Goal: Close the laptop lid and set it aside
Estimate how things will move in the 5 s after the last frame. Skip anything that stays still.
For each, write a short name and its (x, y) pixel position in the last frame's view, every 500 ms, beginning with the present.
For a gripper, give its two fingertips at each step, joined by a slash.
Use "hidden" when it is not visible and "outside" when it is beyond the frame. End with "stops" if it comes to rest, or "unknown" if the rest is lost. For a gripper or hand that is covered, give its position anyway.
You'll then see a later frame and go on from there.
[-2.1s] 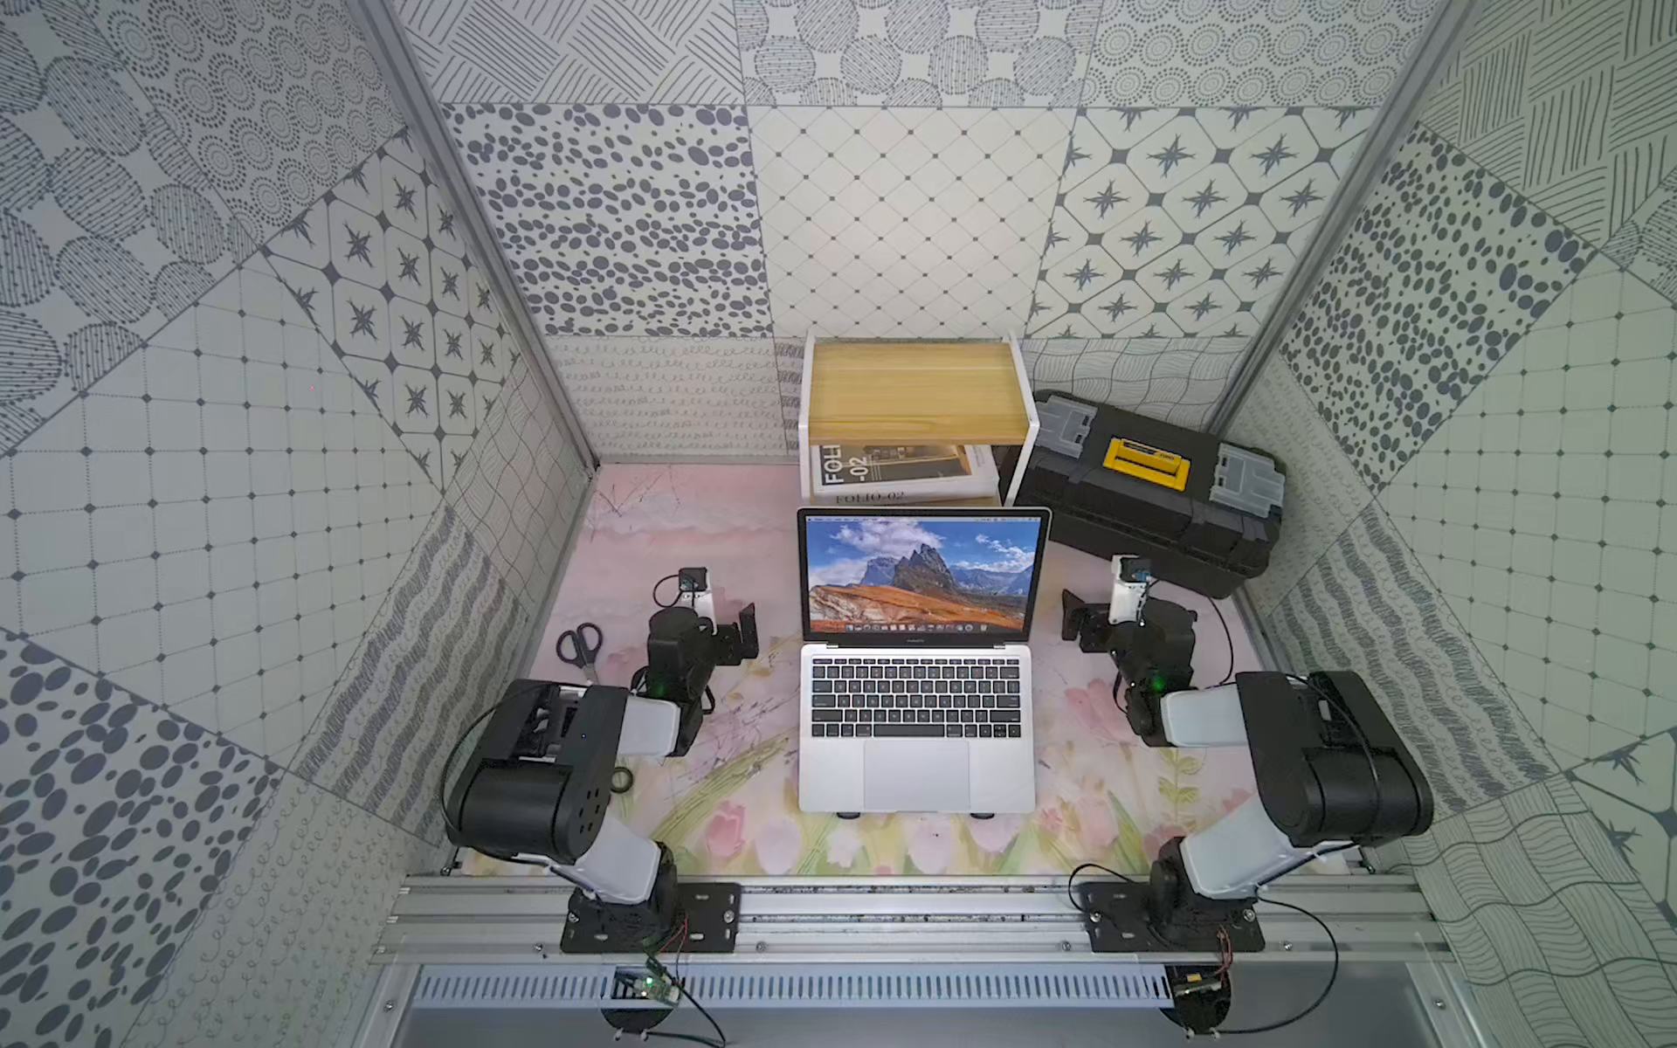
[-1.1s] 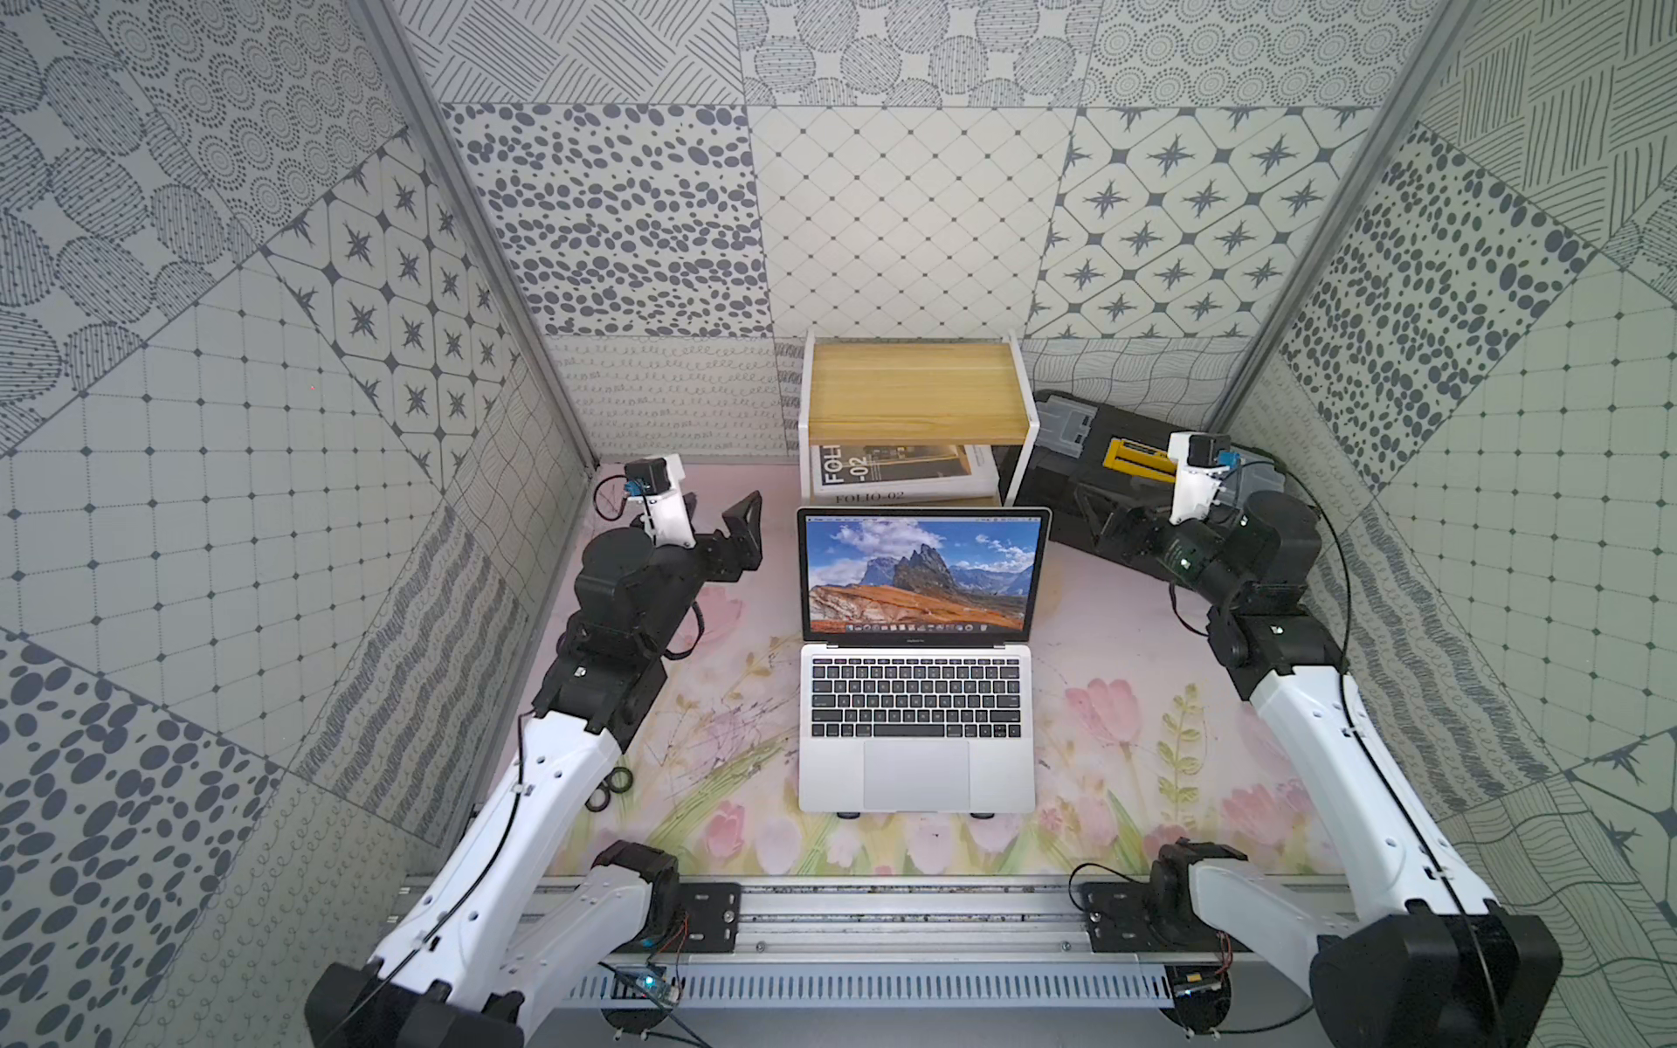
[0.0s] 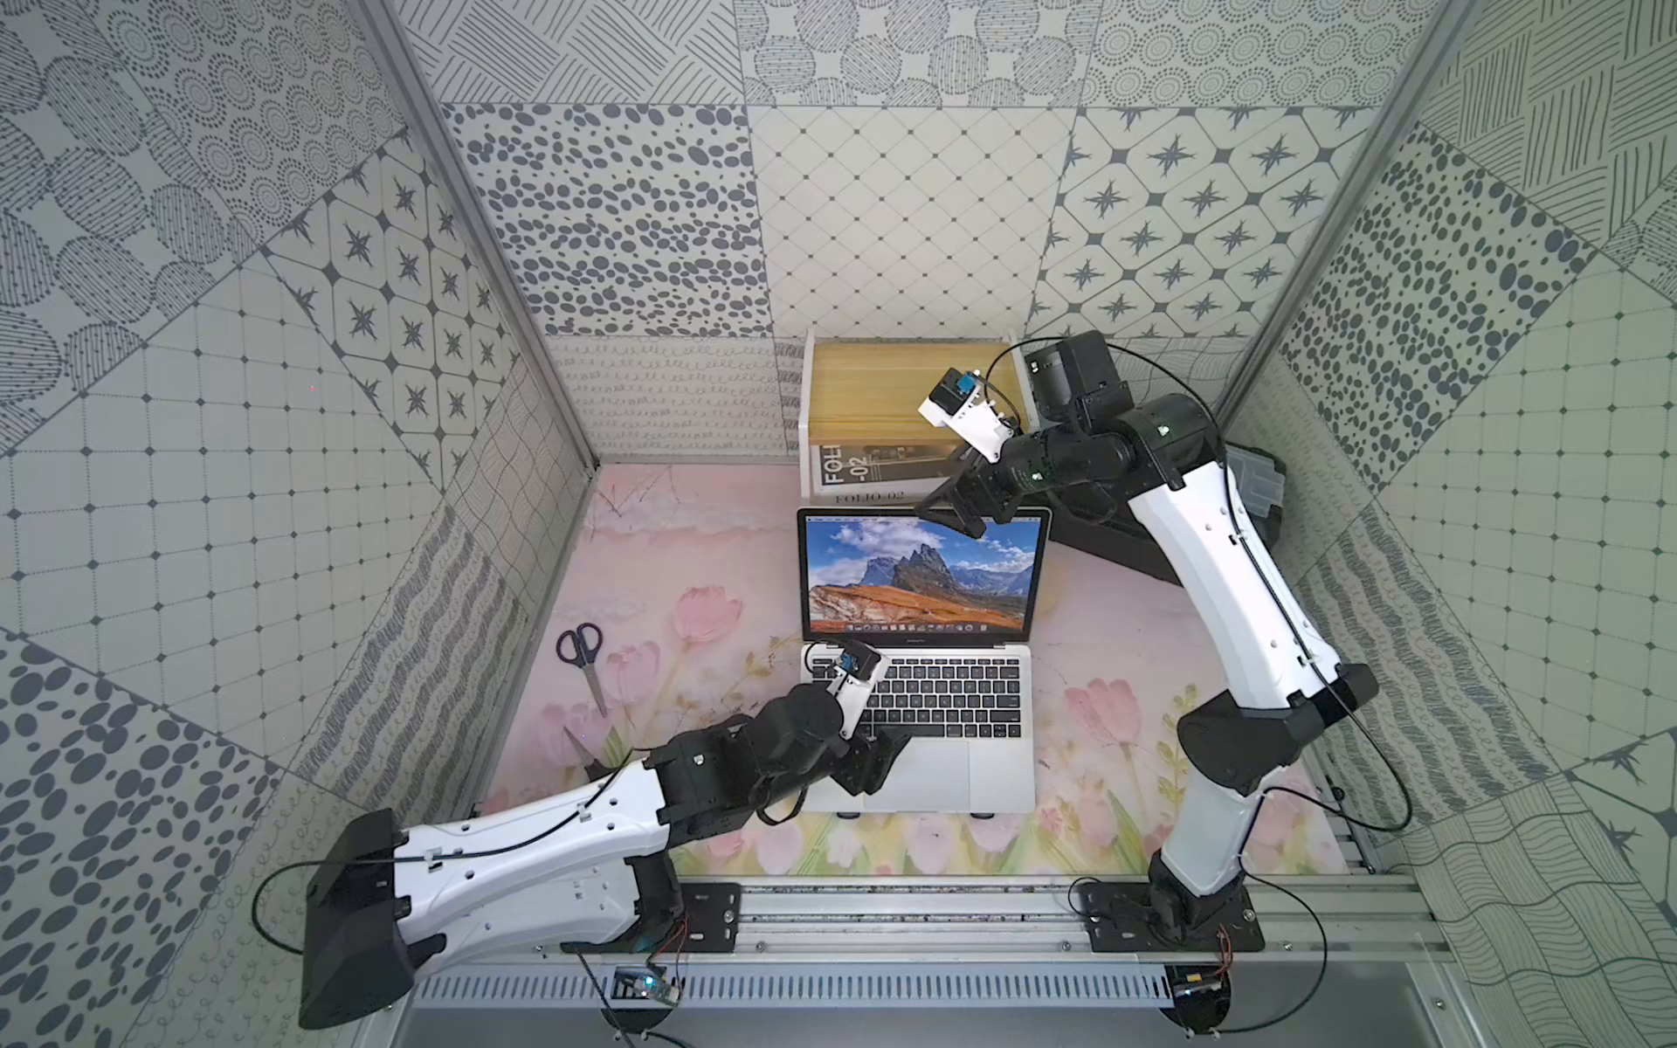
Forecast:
silver laptop: (920, 660) (920, 660) (920, 662) (920, 668) (920, 675) (922, 684) (922, 701) (920, 719) stops
robot's left gripper: (867, 699)/(910, 731) (860, 716)/(902, 739) (853, 721)/(896, 740) (852, 724)/(896, 739) (857, 721)/(902, 732) (855, 719)/(901, 724) (854, 721)/(901, 721) (835, 727)/(884, 725) (746, 705)/(800, 692) (675, 613)/(737, 593) (766, 578)/(828, 581)
robot's right gripper: (919, 512)/(950, 465) (907, 536)/(928, 495) (906, 545)/(919, 512) (903, 564)/(912, 532) (895, 591)/(902, 555) (892, 614)/(899, 576) (892, 641)/(901, 601) (892, 675)/(899, 636) (891, 676)/(899, 636) (882, 710)/(890, 665) (877, 761)/(883, 708)

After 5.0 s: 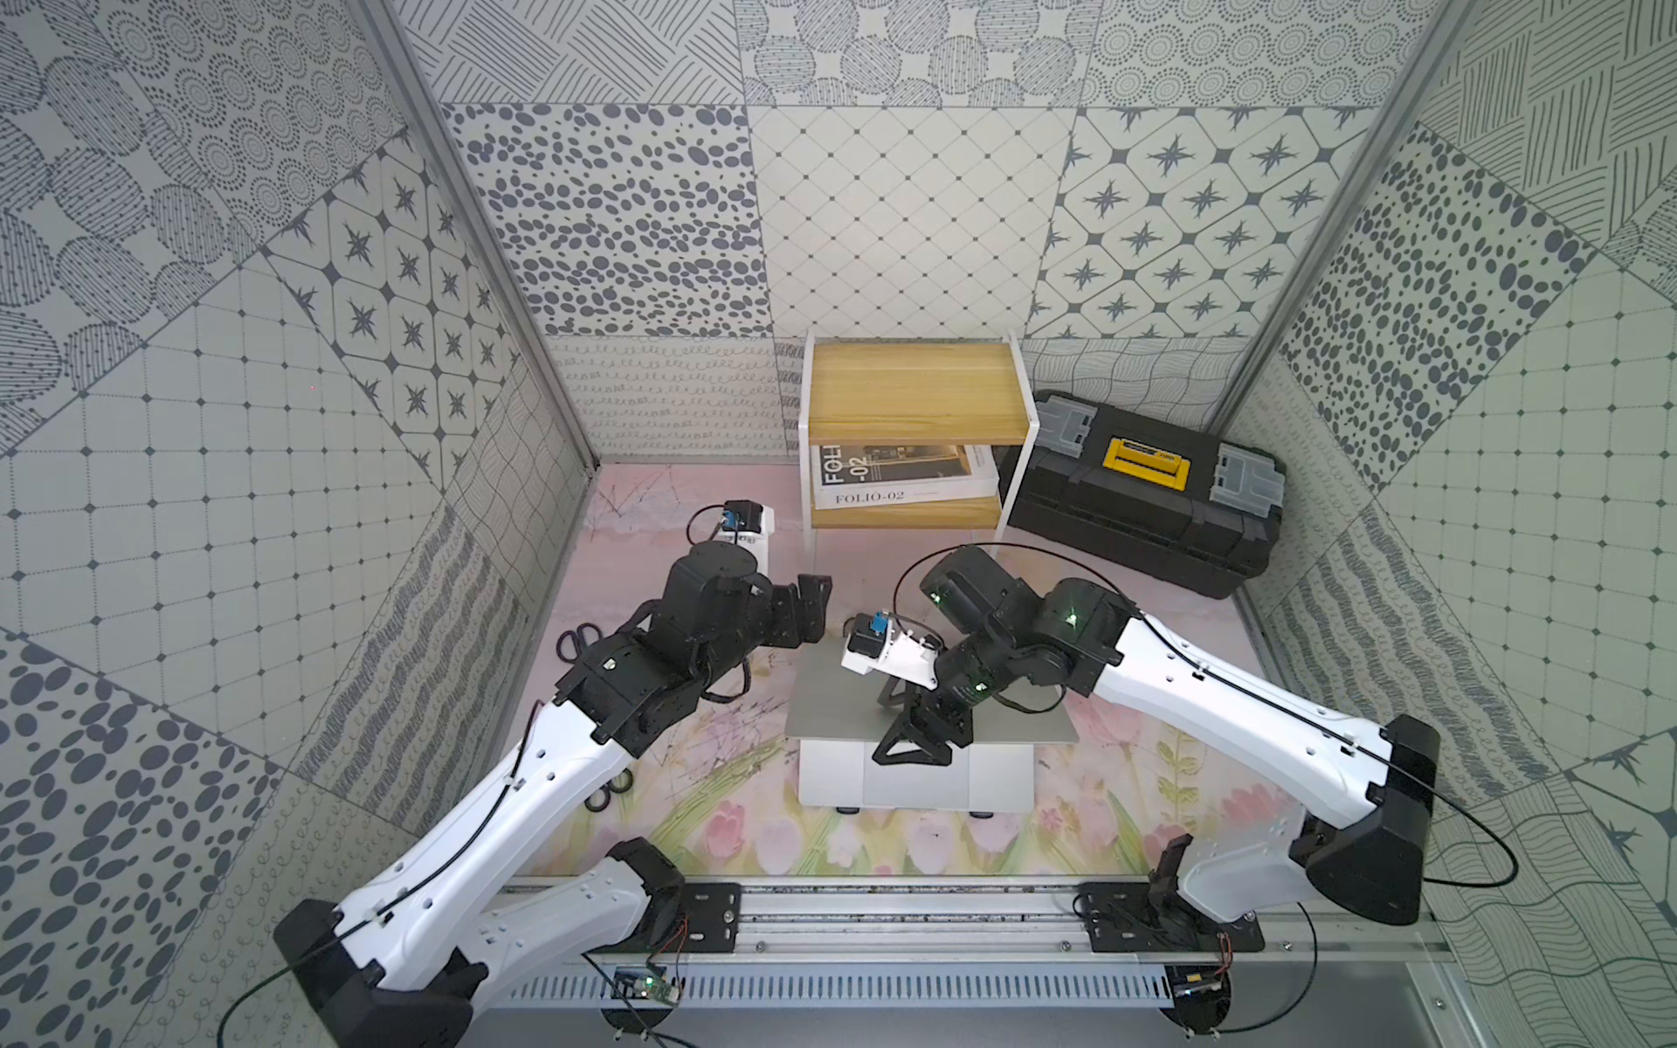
robot's left gripper: (766, 578)/(828, 581) (802, 632)/(856, 641) (804, 631)/(859, 640) (786, 597)/(850, 605) (760, 645)/(819, 643) (773, 698)/(824, 694) (781, 700)/(831, 697) (787, 714)/(834, 711) stops
robot's right gripper: (877, 761)/(883, 708) (879, 779)/(886, 726) (886, 747)/(905, 679) (1038, 549)/(1100, 556) (1054, 640)/(1110, 664) (1039, 698)/(1091, 715) (1025, 712)/(1074, 723) (1018, 721)/(1072, 730) (1013, 713)/(1069, 723) stops

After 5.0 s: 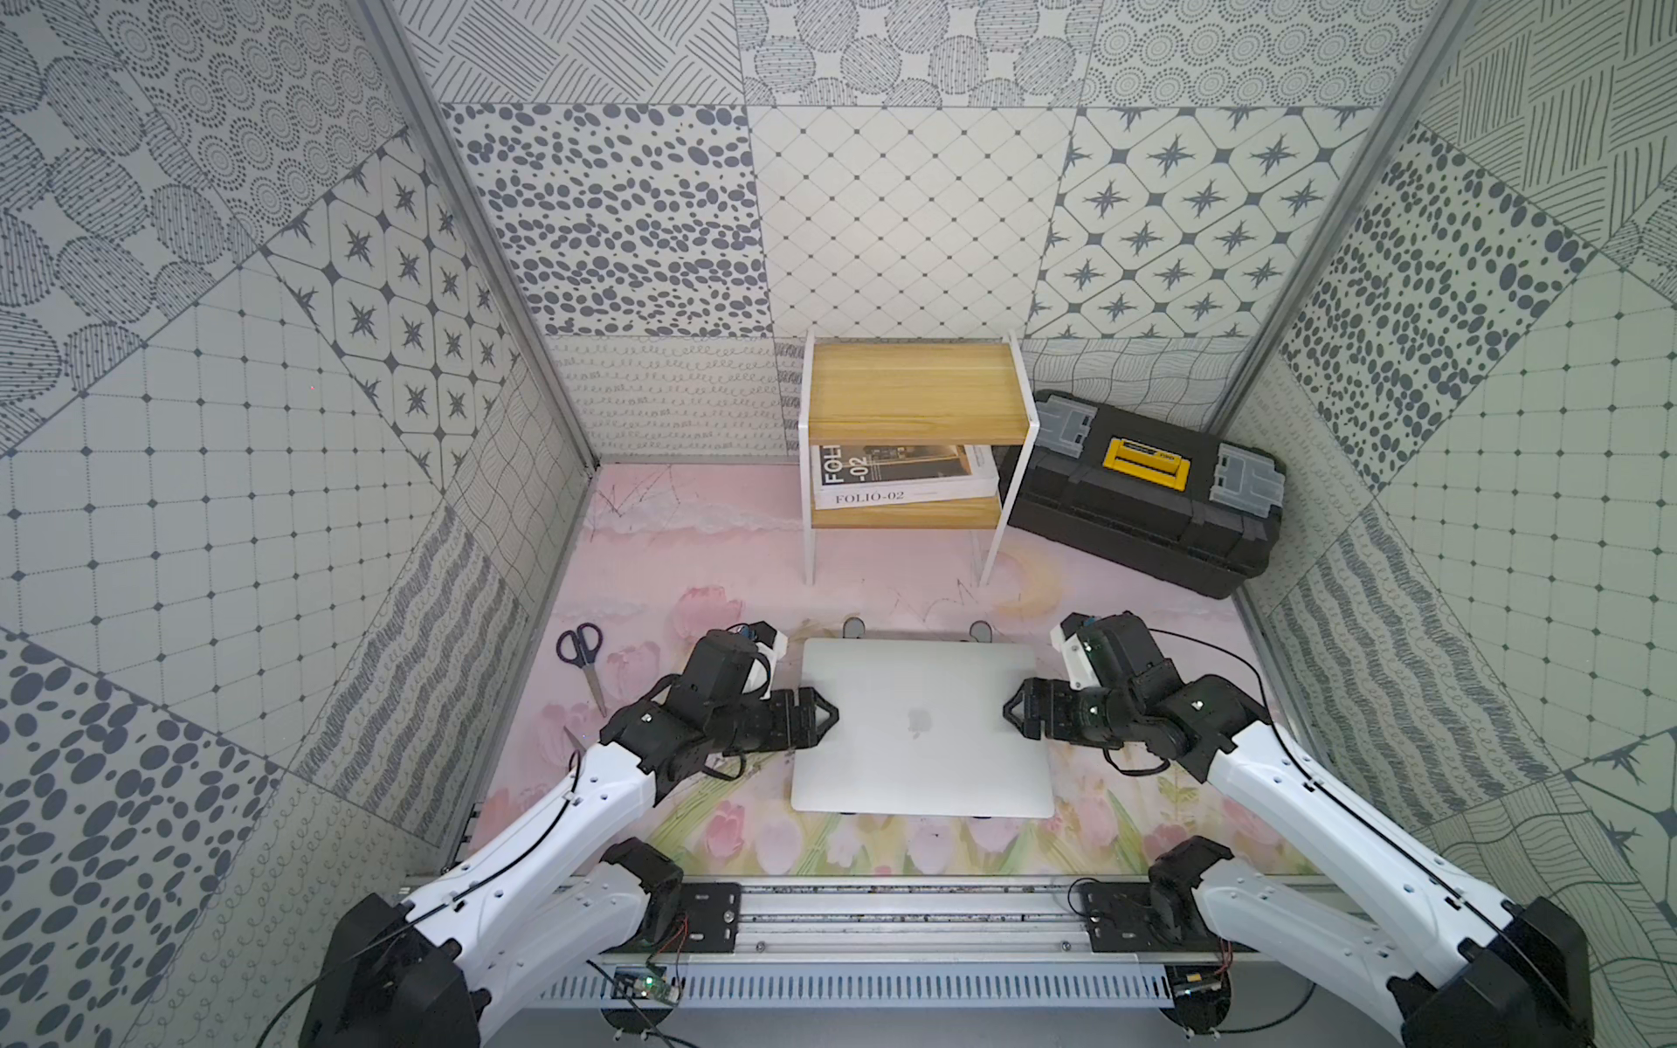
silver laptop: (920, 726) (920, 728) (917, 727) (914, 720) (908, 712) (907, 710) (902, 710) (902, 704) (904, 700) (906, 690) (916, 644)
robot's left gripper: (788, 721)/(835, 715) (790, 722)/(836, 716) (786, 725)/(831, 718) (793, 736)/(833, 729) (796, 735)/(833, 727) (784, 722)/(826, 712) (803, 732)/(834, 721) (811, 726)/(835, 717) (812, 713)/(837, 703) (806, 713)/(834, 701) (772, 649)/(804, 630)
robot's right gripper: (1007, 711)/(1059, 719) (1000, 705)/(1050, 713) (994, 704)/(1042, 712) (992, 703)/(1028, 707) (974, 682)/(1010, 683) (982, 692)/(1017, 699) (979, 721)/(1004, 727) (985, 711)/(1002, 716) (983, 712)/(992, 717) (982, 706)/(985, 709) (987, 665)/(989, 668)

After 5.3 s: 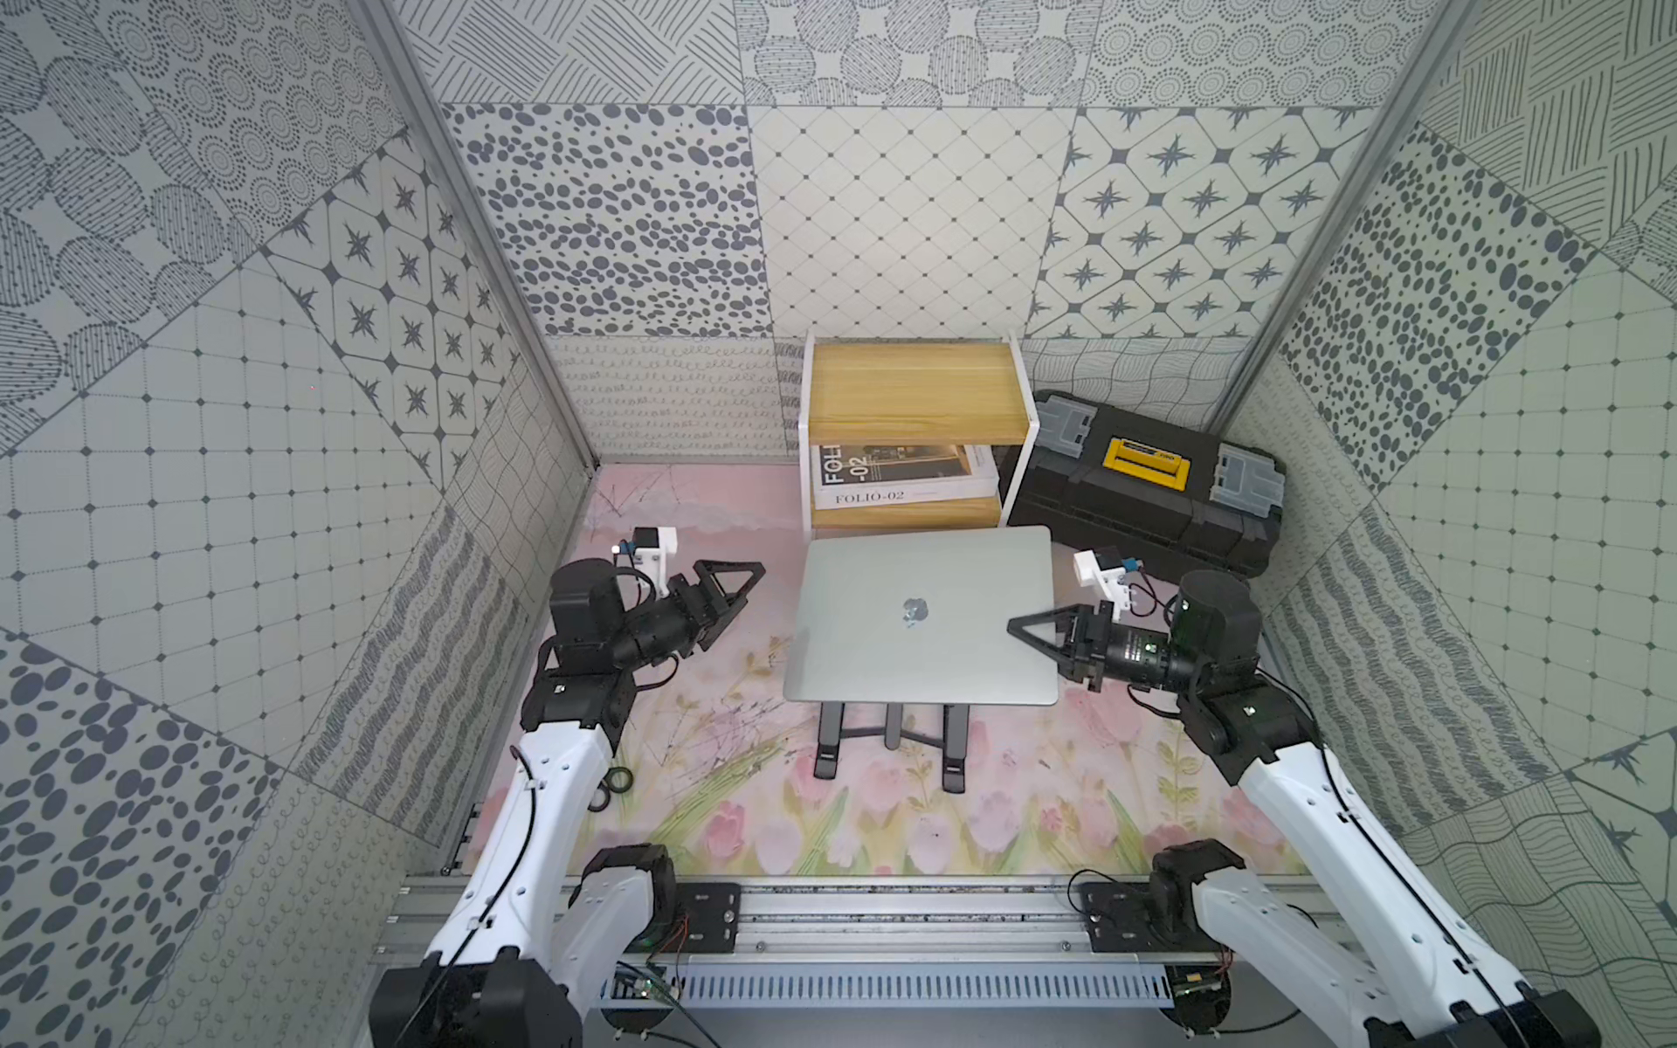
silver laptop: (922, 616) (914, 576) (913, 580) (912, 582) (912, 576) (914, 534) (917, 495) (917, 464) (920, 427) (922, 388) (925, 372)
robot's left gripper: (746, 597)/(763, 569) (764, 591)/(763, 566) (798, 598)/(795, 584) (800, 595)/(799, 589) (799, 589)/(798, 583) (797, 549)/(797, 543) (800, 509)/(801, 502) (804, 477)/(805, 469) (811, 447)/(812, 437) (819, 404)/(819, 394) (825, 392)/(826, 382)
robot's right gripper: (1009, 625)/(1010, 630) (1016, 585)/(1014, 591) (1011, 590)/(1008, 595) (1008, 584)/(1005, 598) (1013, 580)/(1013, 592) (1022, 537)/(1021, 544) (1035, 487)/(1034, 500) (1049, 448)/(1047, 464) (1052, 407)/(1050, 423) (1046, 376)/(1044, 389) (1043, 360)/(1042, 373)

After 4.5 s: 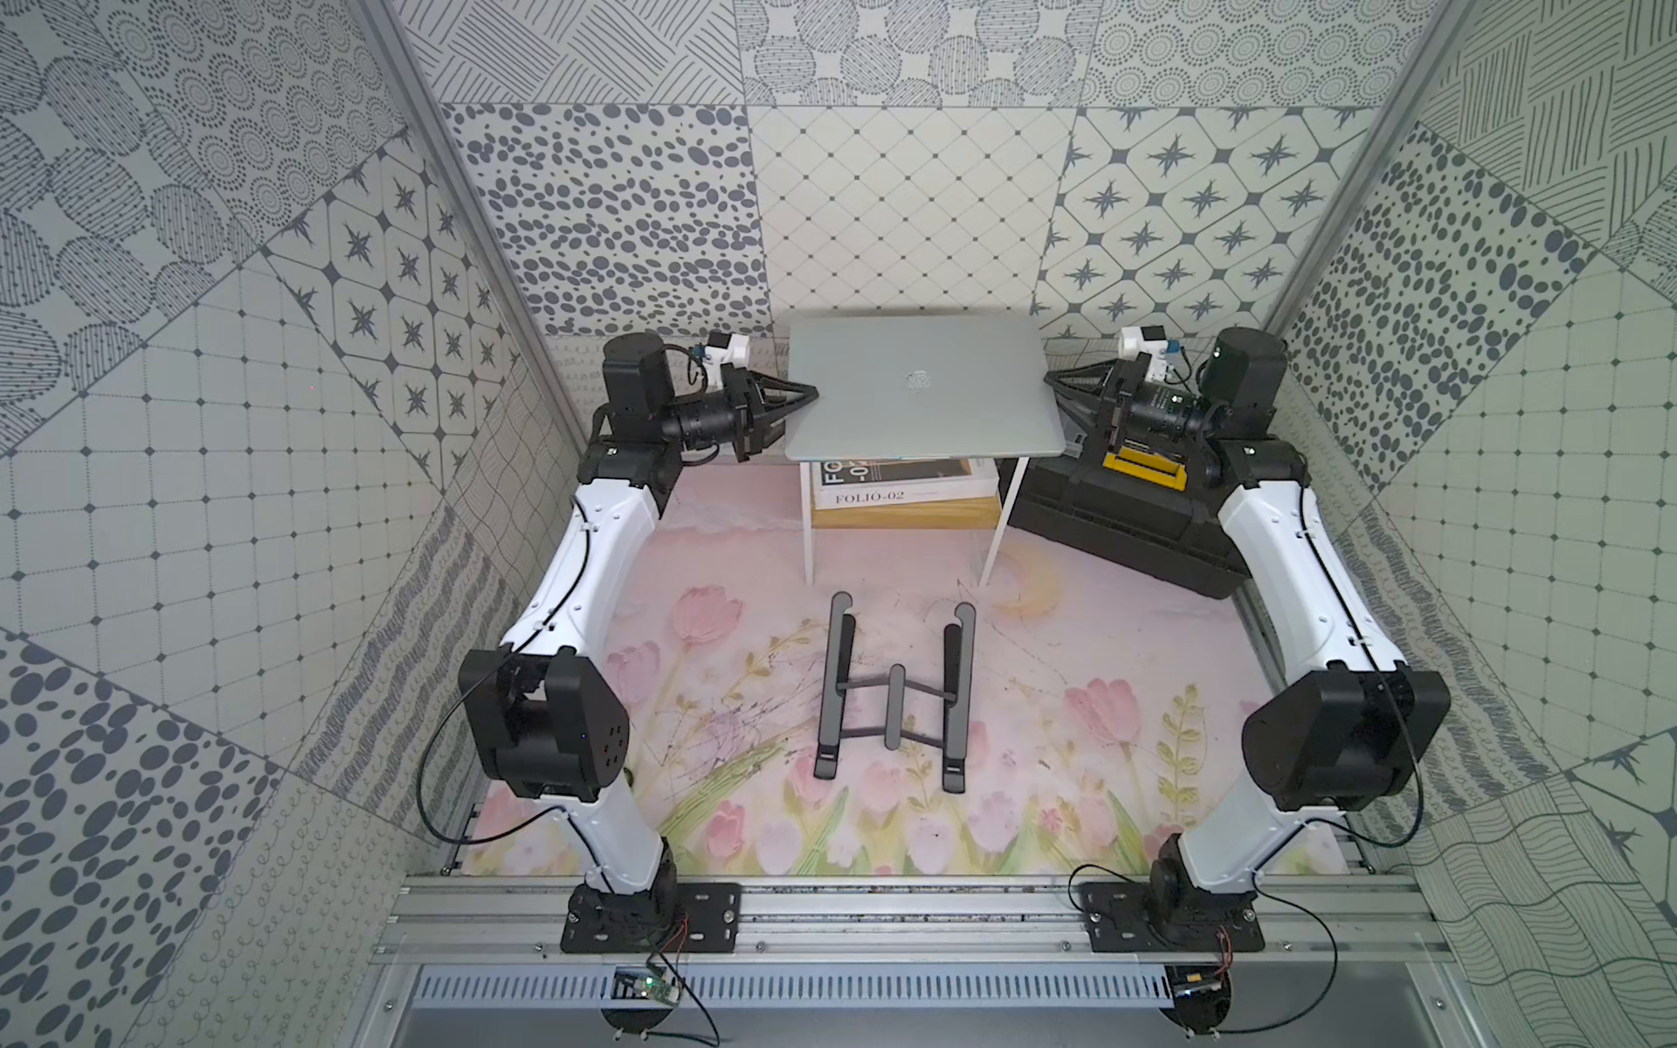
robot's left gripper: (819, 404)/(819, 394) (825, 392)/(826, 382) (827, 388)/(828, 378) (827, 385)/(829, 372) (821, 391)/(826, 362) (808, 387)/(815, 355) (797, 399)/(811, 366) (792, 406)/(808, 376) stops
robot's right gripper: (1046, 376)/(1044, 389) (1043, 360)/(1042, 373) (1022, 363)/(1021, 373) (1025, 351)/(1025, 360) (1010, 353)/(1010, 362) (1003, 349)/(1002, 358) (1007, 349)/(1007, 358) (1008, 345)/(1008, 354) (1016, 344)/(1017, 359) (1008, 347)/(1012, 366) (1003, 350)/(1020, 368)

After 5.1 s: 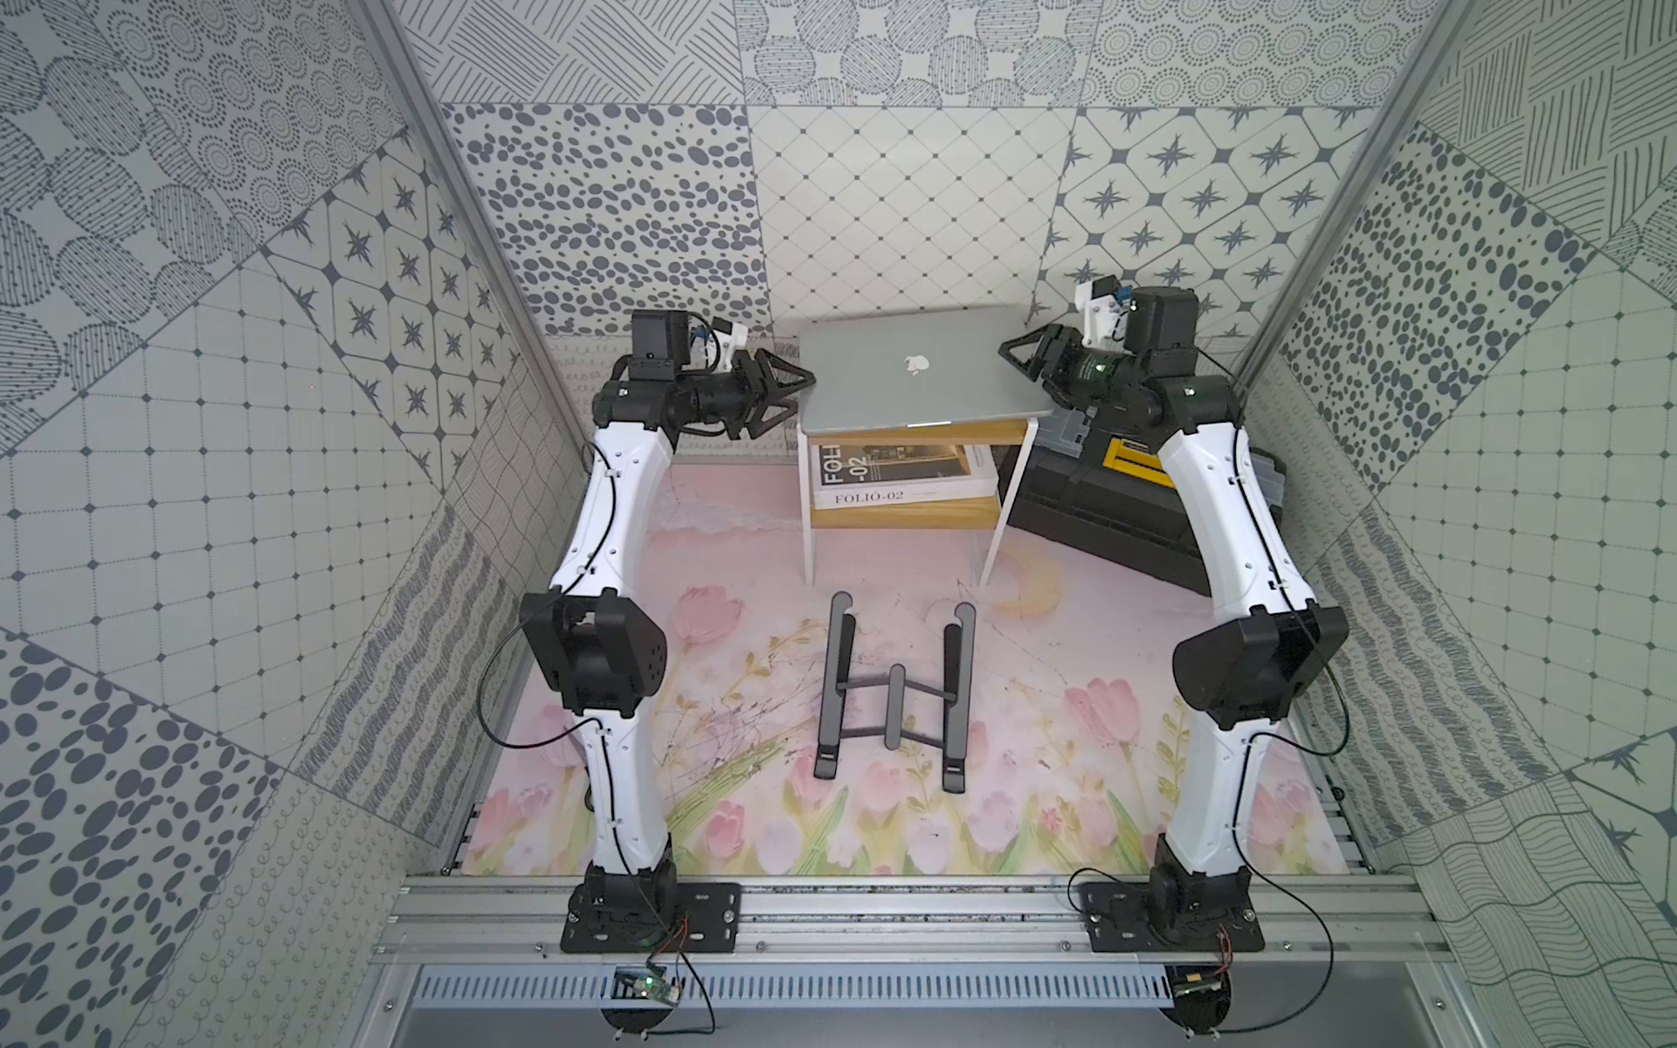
robot's left gripper: (803, 406)/(818, 379) (803, 404)/(818, 376) (801, 407)/(817, 380) (769, 388)/(792, 358) (736, 368)/(791, 351) (691, 556)/(759, 572) (672, 638)/(739, 637) (656, 656)/(725, 650) (654, 647)/(719, 642) (675, 634)/(739, 635) (686, 607)/(746, 606)
robot's right gripper: (1000, 349)/(1020, 368) (984, 348)/(1018, 367) (990, 363)/(1031, 381) (999, 355)/(1047, 372) (1028, 340)/(1086, 345) (1044, 561)/(1109, 537) (1076, 636)/(1147, 630) (1113, 628)/(1184, 638) (1101, 623)/(1168, 631) (1081, 617)/(1145, 618) (1075, 595)/(1137, 597)

